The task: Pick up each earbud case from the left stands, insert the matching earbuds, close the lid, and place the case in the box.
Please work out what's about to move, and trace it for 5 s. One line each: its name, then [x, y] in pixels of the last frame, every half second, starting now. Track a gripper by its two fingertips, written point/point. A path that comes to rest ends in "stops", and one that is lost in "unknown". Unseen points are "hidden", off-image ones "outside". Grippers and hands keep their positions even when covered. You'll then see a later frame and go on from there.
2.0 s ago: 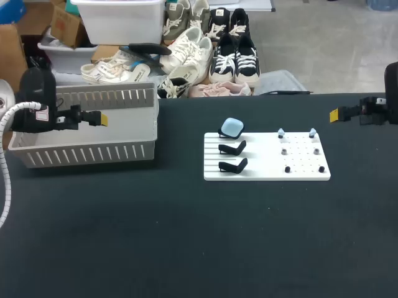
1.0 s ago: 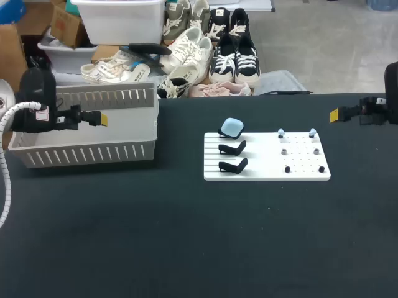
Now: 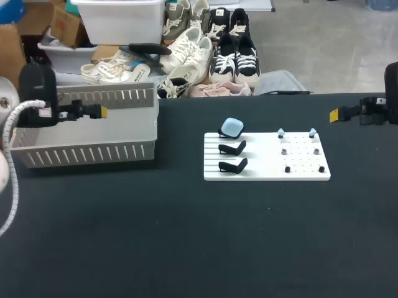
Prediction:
robot's left gripper: [77, 117]/[106, 114] [119, 91]/[145, 101] [151, 80]/[166, 101] [178, 82]/[178, 110] [196, 94]/[195, 116] [204, 100]/[207, 122] [211, 108]/[216, 130] [218, 112]/[223, 133] [224, 114]/[228, 134] [225, 118]/[229, 137] [228, 121]/[231, 136]

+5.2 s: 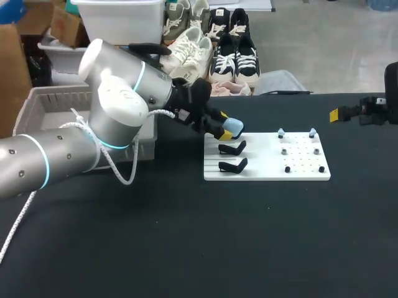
light blue earbud case: [232, 127] [232, 127] [232, 127] [232, 125] [233, 122] [241, 116] [248, 111] [253, 111] [258, 112] [262, 114] [257, 114]
robot's left gripper: [228, 122]/[231, 136] [229, 124]/[231, 134] [230, 125]/[231, 134] [230, 127]/[231, 132] [228, 122]/[229, 128] [231, 112]/[232, 118] [240, 111]/[243, 118] [251, 110]/[254, 118] [255, 112]/[257, 121] [258, 113]/[260, 121] [259, 116]/[261, 125]
robot's right gripper: [333, 118]/[360, 120] [333, 118]/[360, 120] [333, 118]/[360, 120] [333, 118]/[360, 120] [333, 118]/[360, 120] [333, 118]/[360, 120] [312, 116]/[339, 114] [285, 119]/[311, 115] [272, 120]/[296, 116] [271, 118]/[295, 114] [272, 107]/[295, 103]

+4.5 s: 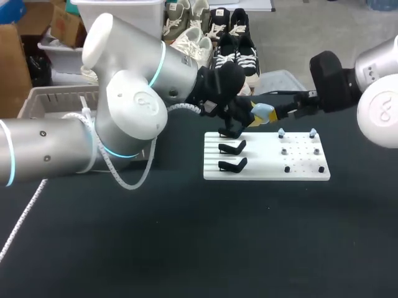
light blue earbud case: [262, 114] [257, 114] [252, 115] [247, 117] [249, 122] [252, 121] stops
robot's left gripper: [258, 113]/[260, 121] [259, 116]/[261, 125] [250, 117]/[250, 125] [245, 119]/[246, 127] [248, 124]/[249, 132] [251, 124]/[252, 131] stops
robot's right gripper: [271, 118]/[295, 114] [272, 107]/[295, 103] [284, 103]/[308, 100] [296, 113]/[322, 110] [299, 119]/[325, 117] [300, 121]/[327, 118] [307, 123]/[336, 117] [304, 127]/[336, 115] [308, 134]/[338, 117] [300, 135]/[328, 120] [302, 137]/[330, 124]

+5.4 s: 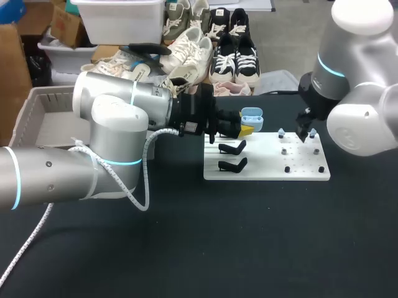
robot's right gripper: [304, 139]/[328, 128] [310, 137]/[325, 131] [309, 137]/[323, 132] [310, 136]/[322, 131] [311, 136]/[321, 132] [312, 136]/[320, 132] [311, 135]/[318, 133] [313, 135]/[317, 133] [313, 129]/[318, 127] stops

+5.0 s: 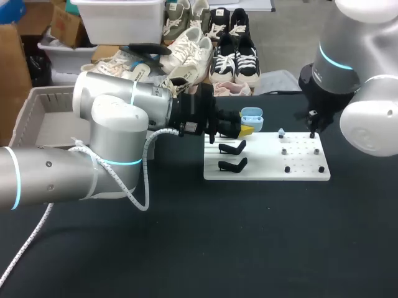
light blue earbud: hidden [321, 129] [309, 125] [286, 113] [266, 110] [259, 111] [256, 113] stops
robot's right gripper: [314, 130]/[319, 128] [319, 130]/[325, 129] [306, 125]/[312, 127] [282, 114]/[288, 115] [261, 110]/[267, 112] [256, 112]/[262, 114] [255, 115]/[261, 116] stops

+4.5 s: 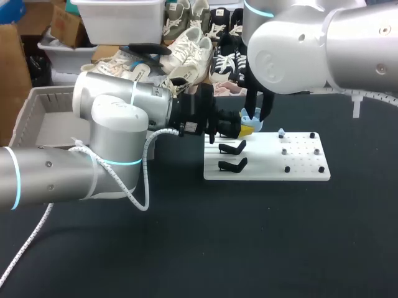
robot's right gripper: [255, 118]/[261, 119] [255, 117]/[261, 119] [255, 118]/[261, 120] [254, 119]/[260, 121] [254, 119]/[260, 121] [249, 117]/[260, 120] [258, 106]/[271, 108] [291, 102]/[305, 105] [293, 119]/[308, 122] [292, 126]/[305, 129] [282, 129]/[294, 134]

